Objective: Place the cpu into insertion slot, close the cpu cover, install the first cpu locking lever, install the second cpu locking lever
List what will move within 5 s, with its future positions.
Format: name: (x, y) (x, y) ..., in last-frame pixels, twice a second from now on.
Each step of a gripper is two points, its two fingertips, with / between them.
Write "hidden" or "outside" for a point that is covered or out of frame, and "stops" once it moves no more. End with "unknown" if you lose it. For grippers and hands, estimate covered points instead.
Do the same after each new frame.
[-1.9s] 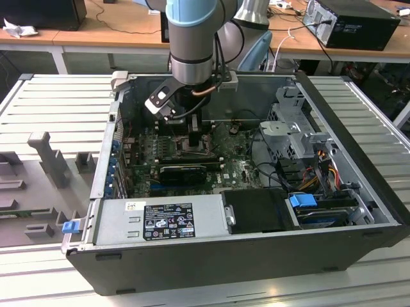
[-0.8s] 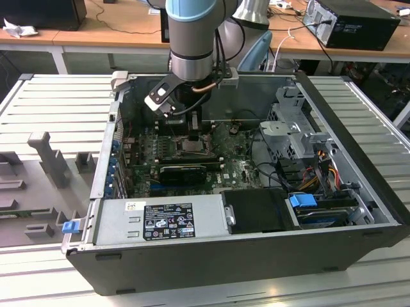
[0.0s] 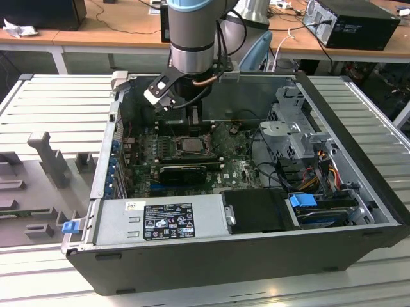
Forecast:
gripper: (194, 137)/(194, 137) (196, 138)/(196, 137) (197, 136)/(197, 136) (203, 129)/(203, 129) (211, 129)/(211, 129) (215, 128)/(215, 128) (218, 128)/(218, 127) (223, 128)/(223, 127) (231, 128)/(231, 128) (233, 131)/(233, 131) (232, 132)/(232, 132)

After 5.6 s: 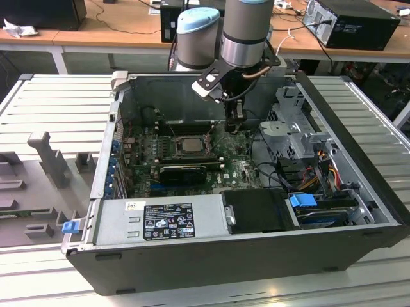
metal CPU socket cover: (216, 136) (212, 134) (208, 134) (201, 139) (194, 144) stops
gripper: (230, 132)/(229, 132) (226, 132)/(226, 132) (222, 132)/(222, 132) (215, 132)/(215, 132) (209, 132)/(209, 132) (205, 135)/(205, 135) (201, 138)/(201, 138) (194, 138)/(194, 138) (192, 138)/(192, 138) (191, 138)/(191, 138) (191, 133)/(191, 133)

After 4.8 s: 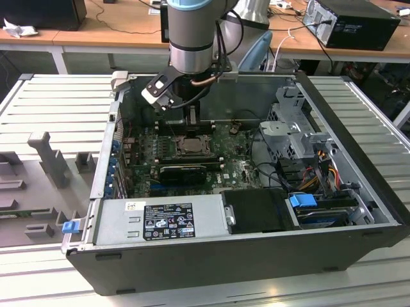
gripper: (191, 137)/(191, 137) (191, 129)/(191, 128) (191, 121)/(191, 121) stops

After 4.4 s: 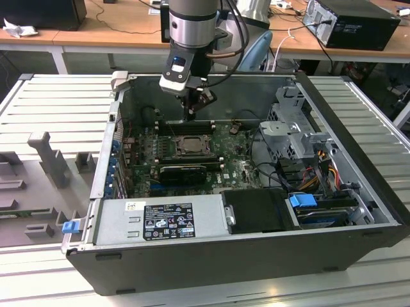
gripper: (189, 121)/(189, 121) (189, 121)/(189, 121) (189, 121)/(189, 121) (189, 121)/(188, 121) (188, 122)/(188, 121) (188, 122)/(188, 122) (188, 122)/(187, 122) (187, 123)/(187, 123) (188, 123)/(188, 123) (185, 123)/(184, 123) (175, 124)/(175, 124)

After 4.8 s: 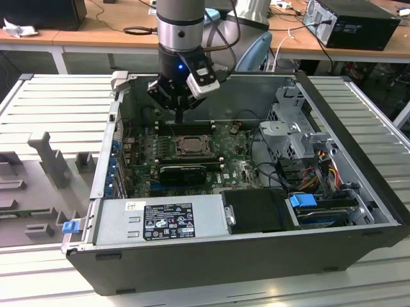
metal CPU locking lever: (170, 129) (170, 129) (170, 129) (170, 129) (170, 129) (175, 128) (181, 128) (189, 130) stops
gripper: (178, 123)/(178, 123) (171, 125)/(170, 125) (167, 126)/(167, 126) (158, 127)/(158, 127) (158, 123)/(157, 123) (166, 121)/(166, 121) (177, 121)/(177, 121) (181, 123)/(181, 123) (181, 122)/(180, 122) (181, 120)/(181, 120) (181, 124)/(181, 124)

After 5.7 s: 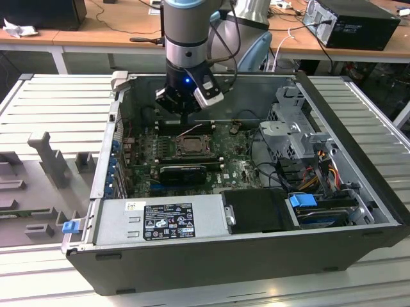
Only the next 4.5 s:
gripper: (184, 124)/(184, 124) (184, 124)/(184, 124) (186, 125)/(186, 125) (188, 127)/(188, 127) (191, 127)/(191, 127) (193, 127)/(193, 127) (195, 127)/(195, 127) (196, 129)/(195, 129) (197, 131)/(196, 131) (198, 132)/(198, 132)

